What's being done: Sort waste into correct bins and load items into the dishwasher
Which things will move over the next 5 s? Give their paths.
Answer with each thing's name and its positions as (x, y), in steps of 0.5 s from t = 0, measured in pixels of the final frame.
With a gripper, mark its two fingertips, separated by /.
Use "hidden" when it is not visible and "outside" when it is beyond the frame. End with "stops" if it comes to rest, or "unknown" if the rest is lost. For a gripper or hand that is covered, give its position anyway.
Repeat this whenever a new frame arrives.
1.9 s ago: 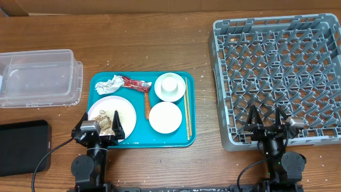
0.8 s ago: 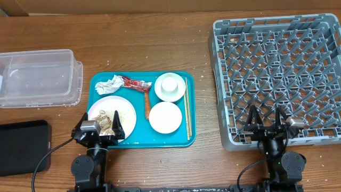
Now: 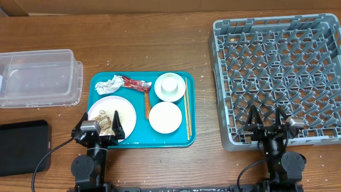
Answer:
white cup: (169, 84) (169, 84) (169, 84) hidden hidden hidden hidden (199, 52) (315, 93) (328, 105) (329, 107)
robot's right gripper: (252, 106)/(277, 108) (246, 108)/(252, 109) (253, 97)/(270, 93) (179, 79)/(206, 73) (150, 89)/(174, 78) (159, 86)/(183, 80) (162, 88)/(178, 85) (206, 49)/(224, 52) (310, 63)/(327, 79) (294, 68)/(314, 86) (196, 60)/(219, 64)

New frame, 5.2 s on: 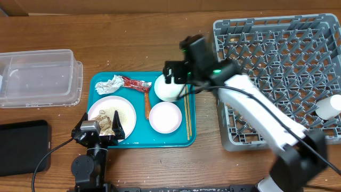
white bowl: (170, 87) (170, 87) (170, 87) (170, 87) (186, 78) (269, 41) (274, 51) (280, 63) (285, 76) stops
robot's right gripper: (165, 73)/(189, 73) (148, 90)/(167, 85) (155, 94)/(164, 91) (156, 98)/(161, 96) (157, 86)/(157, 86) (264, 34)/(264, 34) (274, 45)/(274, 45) (293, 52)/(294, 58) (324, 44)/(340, 65) (239, 51)/(266, 60) (150, 105)/(169, 102)

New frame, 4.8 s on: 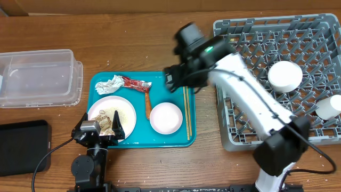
pale pink bowl: (166, 118) (166, 118) (166, 118) (173, 111) (184, 95) (248, 42) (261, 29) (274, 36) (272, 28) (273, 33) (281, 45)
robot's right gripper: (165, 87)/(188, 84) (145, 110)/(163, 110) (151, 109)/(163, 110) (158, 110)/(160, 110) (171, 91)/(171, 91) (263, 23)/(263, 23) (261, 26)/(261, 26) (275, 33)/(275, 33) (274, 25)/(274, 25) (275, 30)/(275, 31) (319, 27)/(330, 41)

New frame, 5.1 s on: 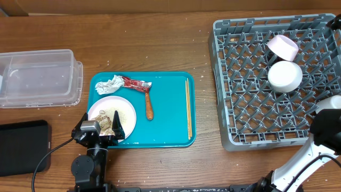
wooden chopstick: (188, 110) (188, 110) (188, 110) (188, 110) (188, 110) (188, 110) (180, 109) (167, 109) (169, 105) (187, 87) (204, 68)
robot's right gripper: (328, 25)/outside (217, 34)/(244, 40) (162, 87)/(184, 85) (173, 110)/(191, 109) (168, 109)/(186, 108) (168, 109)/(187, 108) (168, 107)/(186, 106) (167, 104)/(183, 102) (163, 108)/(178, 106) (167, 111)/(176, 110) (179, 109)/(179, 109)

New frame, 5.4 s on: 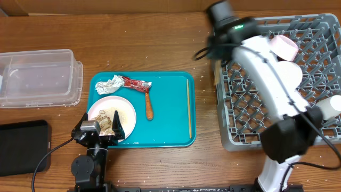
wooden chopstick: (218, 54) (233, 48) hidden hidden hidden hidden hidden hidden hidden hidden hidden
wooden chopstick: (189, 109) (189, 109) (189, 109) (189, 109) (189, 109) (189, 109) (206, 91) (223, 72) (240, 53) hidden hidden
robot's right gripper: (224, 50)/(224, 50) (233, 52)/(233, 52) (222, 62)/(242, 62) (160, 79)/(186, 74) (166, 95)/(189, 91) (169, 101)/(190, 98) (178, 105)/(184, 105) (185, 96)/(186, 96) (240, 46)/(241, 46) (229, 48)/(242, 48) (224, 51)/(245, 54)

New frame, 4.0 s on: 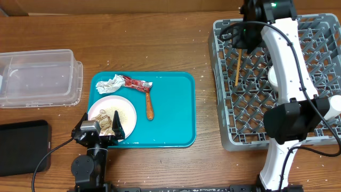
robot's left gripper: (88, 113)/(116, 111) (88, 113)/(116, 111) (88, 113)/(116, 111) (88, 113)/(116, 111) (88, 113)/(116, 111) (88, 113)/(116, 111) (104, 104)/(132, 115) (122, 62)/(142, 81) (152, 74)/(177, 80) (143, 90)/(168, 86) (144, 104)/(164, 100)
robot's right gripper: (240, 46)/(241, 46) (229, 48)/(242, 48) (224, 51)/(245, 54) (193, 56)/(223, 58) (227, 44)/(258, 52) (285, 36)/(311, 55) stops

